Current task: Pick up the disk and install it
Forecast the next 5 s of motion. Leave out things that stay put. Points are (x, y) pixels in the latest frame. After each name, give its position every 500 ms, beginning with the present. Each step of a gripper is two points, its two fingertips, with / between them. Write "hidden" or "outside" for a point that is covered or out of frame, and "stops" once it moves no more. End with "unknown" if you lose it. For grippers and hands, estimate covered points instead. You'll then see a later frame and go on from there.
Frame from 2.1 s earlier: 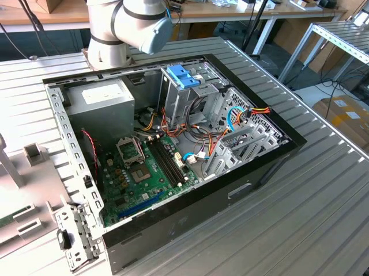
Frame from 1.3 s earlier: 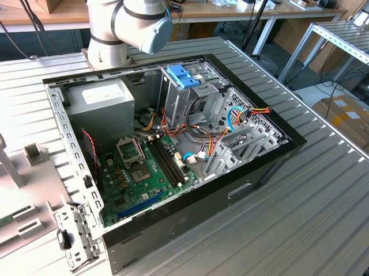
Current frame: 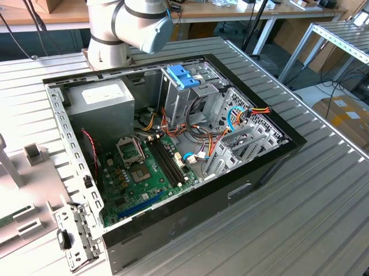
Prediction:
hard disk in blue caddy: hidden hidden hidden (1, 91) (3, 88) (4, 84) (5, 80) (6, 75) (7, 71) (8, 66) (9, 61)

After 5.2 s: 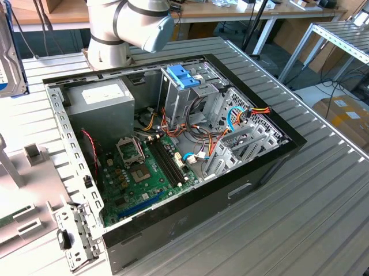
hard disk in blue caddy: (10, 59) (11, 57) (13, 54) (15, 53) (17, 52) (19, 51) (21, 50) (23, 50) (25, 50) (26, 50) (29, 50)

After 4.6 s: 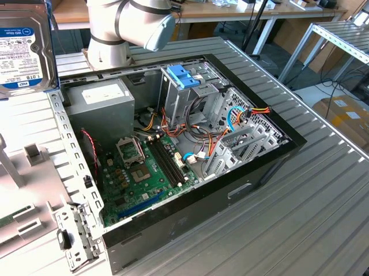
hard disk in blue caddy: (27, 50) (29, 50) (32, 50) (35, 49) (37, 49) (41, 49) (45, 48) (48, 48) (52, 48) (56, 47) (59, 47)
gripper: outside outside outside/(2, 46) (2, 34)/(9, 45) (9, 34)/(15, 45) (16, 34)/(23, 44) (21, 33)/(27, 44) (25, 33)/(32, 44) (29, 33)/(36, 43) (34, 33)/(41, 43) (39, 32)/(46, 43)

